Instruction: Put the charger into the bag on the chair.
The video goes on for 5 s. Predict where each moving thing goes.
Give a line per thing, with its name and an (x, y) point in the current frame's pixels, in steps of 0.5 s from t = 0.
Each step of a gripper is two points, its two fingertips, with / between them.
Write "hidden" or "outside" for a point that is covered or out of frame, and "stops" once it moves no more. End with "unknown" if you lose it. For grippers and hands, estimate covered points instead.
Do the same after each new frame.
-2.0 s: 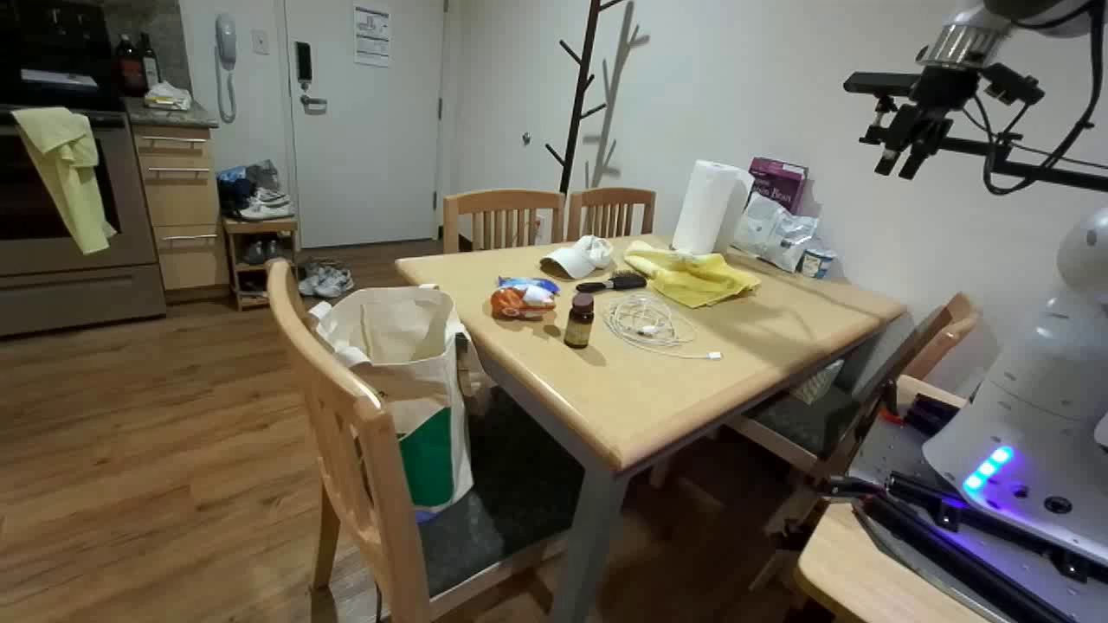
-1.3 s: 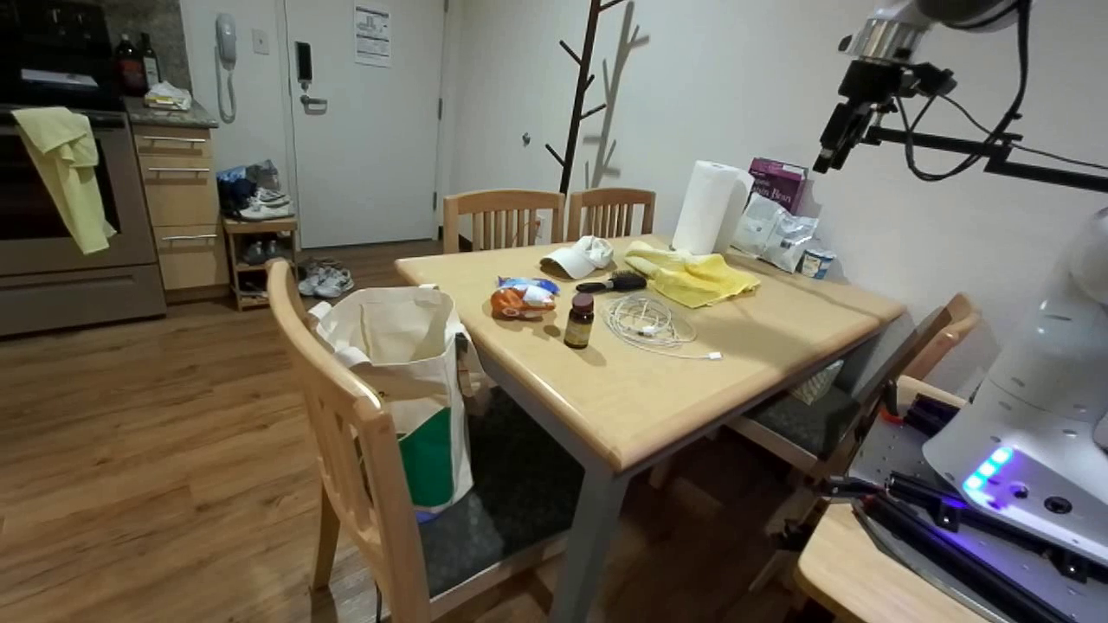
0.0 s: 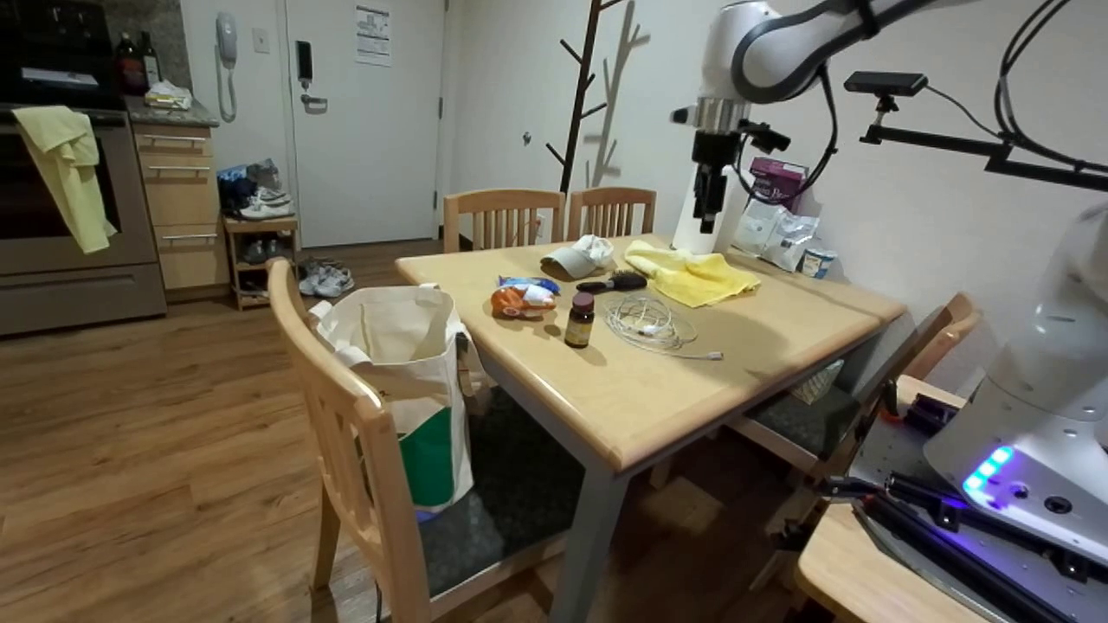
gripper: (697, 219)/(704, 233) (680, 228)/(687, 241) (658, 291)/(665, 306) (636, 320)/(643, 335) (635, 330)/(641, 341) (635, 333)/(637, 336) (634, 334)/(635, 335) (620, 299)/(621, 300) (612, 256)/(613, 257) (610, 220)/(611, 221) (611, 222)/(612, 224)

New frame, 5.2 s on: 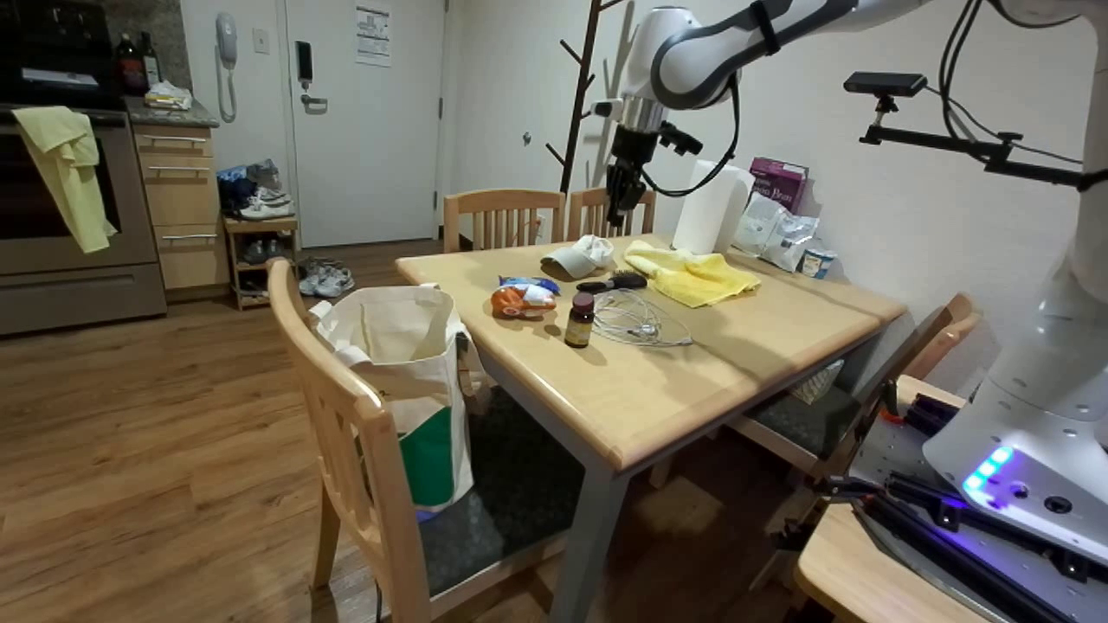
white charger cable: (637, 318) (637, 318) (637, 318) (636, 322) (634, 324) (622, 317) (602, 306) (583, 294) (565, 291) stops
gripper: (611, 221)/(615, 226) (616, 239)/(628, 252) (611, 282)/(627, 300) (621, 317)/(632, 335) (625, 332)/(629, 349) (616, 331)/(617, 340) (608, 328)/(608, 330) (579, 291)/(579, 293) (567, 211)/(568, 212) (570, 183)/(572, 188) (572, 227)/(585, 242)

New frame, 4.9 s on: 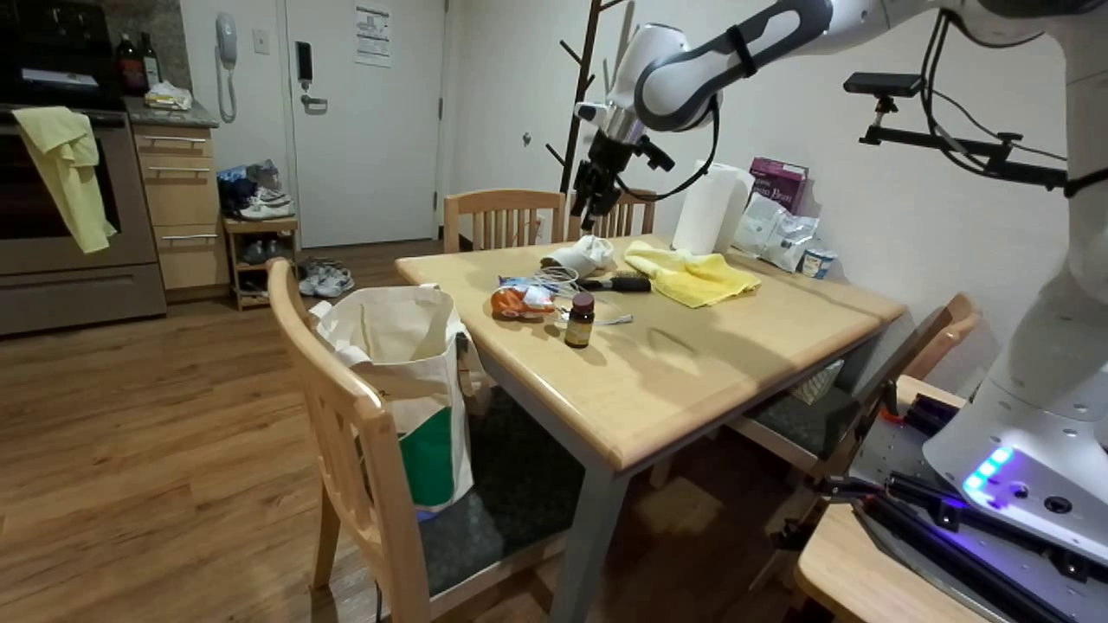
white charger cable: (563, 291) (563, 291) (563, 291) (563, 292) (563, 292) (564, 291) (560, 286) (551, 273) (536, 245) (506, 211) (493, 178)
orange and white snack bag: (523, 301) (523, 301) (523, 301) (523, 301) (523, 301) (523, 301) (522, 301) (521, 301) (520, 302) (506, 303) (497, 304)
gripper: (575, 214)/(584, 226) (567, 263)/(593, 282) (578, 301)/(607, 317) (573, 311)/(601, 328) (572, 315)/(587, 326) (577, 318)/(579, 319) (565, 293)/(567, 295) (548, 238)/(550, 239) (519, 185)/(521, 187) (495, 110)/(497, 112) (484, 53)/(486, 56)

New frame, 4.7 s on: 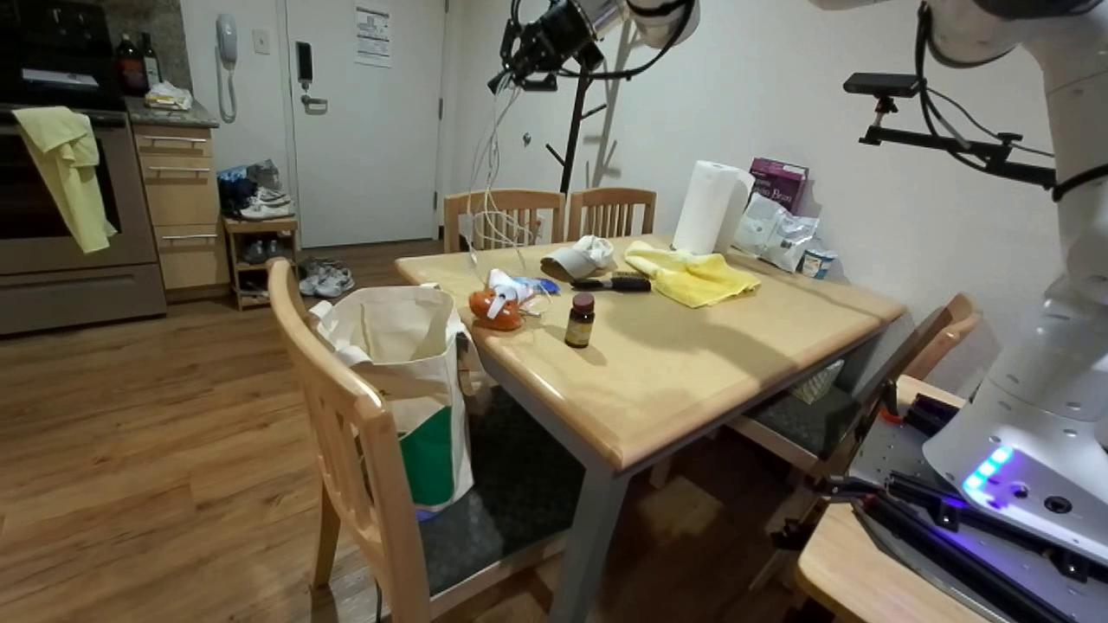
white charger cable: (495, 199) (492, 168) (489, 137) (480, 115) (467, 105) (451, 109) (436, 112) (417, 123) (411, 157) (419, 193) (408, 219)
gripper: (490, 87)/(492, 90) (486, 40)/(488, 44) outside outside outside outside outside outside outside outside (396, 12)/(399, 16)

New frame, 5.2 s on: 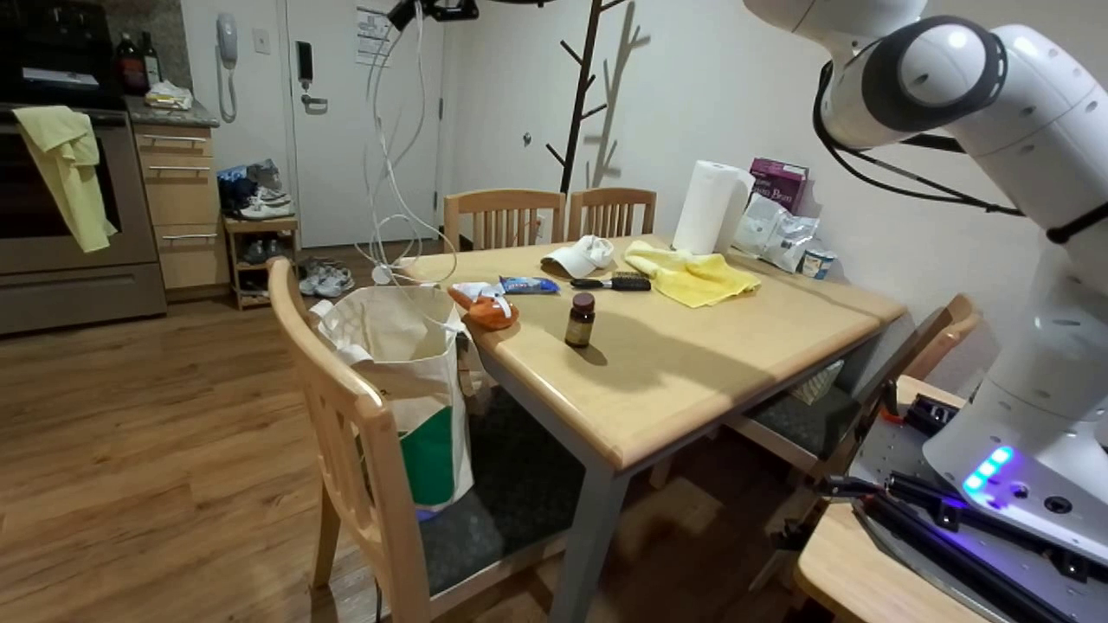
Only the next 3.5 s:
white charger cable: (400, 230) (389, 254) (386, 292) (410, 322) (421, 336) hidden hidden hidden
gripper: (391, 21)/(394, 25) (387, 58)/(391, 62) (407, 145)/(411, 147) (430, 211)/(433, 212) (443, 235)/(446, 236) (452, 256)/(462, 256) (447, 238)/(484, 241) (478, 200)/(525, 207)

